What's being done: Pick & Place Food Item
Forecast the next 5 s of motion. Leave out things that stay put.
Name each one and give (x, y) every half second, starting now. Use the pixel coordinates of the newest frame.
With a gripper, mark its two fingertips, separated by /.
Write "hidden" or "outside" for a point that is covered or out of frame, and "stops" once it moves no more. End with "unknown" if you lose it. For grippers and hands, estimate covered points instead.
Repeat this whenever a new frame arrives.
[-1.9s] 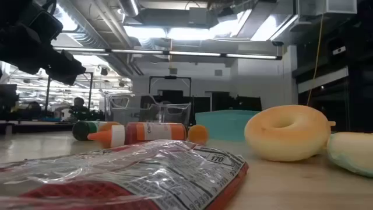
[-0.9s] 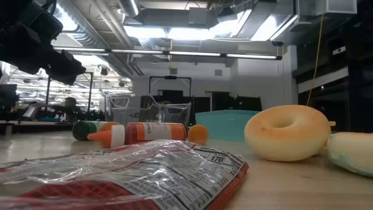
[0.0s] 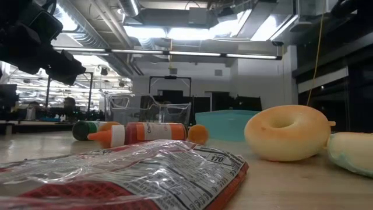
robot's left gripper: (83, 73)/(66, 63) (87, 73)/(70, 65) (108, 7)/outside outside outside outside outside outside outside (101, 44)/(111, 39) (107, 82)/(121, 78)

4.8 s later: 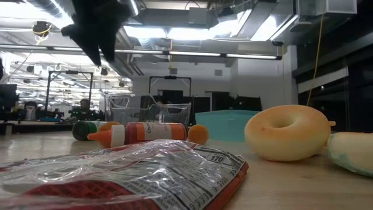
green sauce bottle: (91, 130) (91, 130) (91, 130) (91, 130) (91, 130) (91, 128) (92, 121) (105, 95) (133, 54) (143, 66) (150, 98)
clear plastic bin: (147, 115) (147, 115) (147, 115) (147, 115) (147, 115) (145, 114) (140, 113) stops
robot's left gripper: (100, 67)/(111, 65) (107, 98)/(123, 97) (95, 117)/(111, 121) (111, 119)/(127, 123) (106, 132)/(123, 136) (113, 135)/(121, 136) (113, 136)/(120, 136) (121, 112)/(128, 110) (155, 49)/(161, 43) (156, 59)/(161, 56) (154, 82)/(159, 80)

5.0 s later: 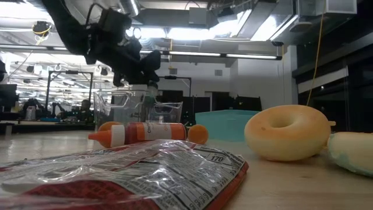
green sauce bottle: (150, 98) (157, 109) (158, 112) stops
yellow sauce bottle: (112, 131) (112, 131) (112, 131) (112, 131) (112, 131) (112, 131) (112, 131) (112, 131) (111, 132) (106, 133) (102, 134)
robot's left gripper: (154, 82)/(159, 80) (162, 94)/(167, 92) (163, 87)/(170, 82) (173, 59)/(180, 53) (179, 38)/(179, 29) (151, 47)/(166, 32) (111, 92)/(135, 86) (110, 116)/(133, 115) (103, 134)/(126, 132) (104, 141)/(125, 139) (125, 138)/(131, 137)

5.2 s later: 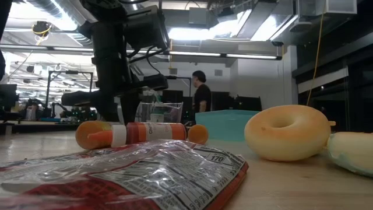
yellow sauce bottle: (100, 134) (100, 134) (100, 134) (104, 134) (125, 123) (166, 81) (152, 58) (157, 67) (148, 82) (155, 91) (157, 96)
red sauce bottle with orange nozzle: (142, 135) (142, 135) (142, 135) (142, 135) (145, 135) (153, 134) (150, 134) stops
robot's left gripper: (122, 139)/(130, 138) (109, 141)/(133, 137) (115, 140)/(131, 137) (115, 140)/(129, 137) (147, 129)/(158, 124) (169, 81)/(177, 74) (155, 50)/(161, 48) (159, 60)/(164, 59) (151, 73)/(156, 72) (160, 80)/(165, 80) (161, 83)/(165, 82)

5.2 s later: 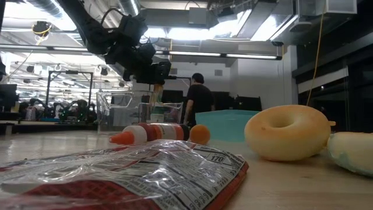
yellow sauce bottle: (157, 97) (145, 109) (148, 110) (151, 112) (153, 114) stops
robot's left gripper: (159, 83)/(164, 83) (147, 96)/(153, 95) (145, 95)/(150, 94) (146, 94)/(153, 93) (149, 73)/(155, 72) (172, 38)/(175, 32) (153, 27)/(157, 14) (145, 59)/(149, 46) (126, 80)/(146, 63) (122, 113)/(140, 104) (160, 65)/(170, 59)

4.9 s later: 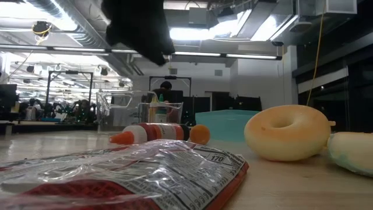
green sauce bottle: (161, 114) (161, 114) (161, 114) (161, 114) (161, 114) (157, 114) (153, 113) (149, 113) stops
yellow sauce bottle: (153, 114) (153, 114) (153, 114) (153, 114) (153, 114) (151, 114) (146, 114) (140, 114) (137, 114) stops
clear plastic bin: (139, 113) (139, 113) (139, 113) (139, 113) (139, 113) (137, 113) (133, 112) (129, 112) stops
robot's left gripper: (164, 66)/(172, 58) (151, 96)/(171, 90) (147, 117)/(168, 113) (144, 124)/(164, 121) (135, 127)/(155, 127) (143, 137)/(163, 134) (144, 140)/(162, 137) (148, 139)/(166, 136) (153, 129)/(171, 126) (156, 123)/(175, 120) (152, 128)/(172, 124)

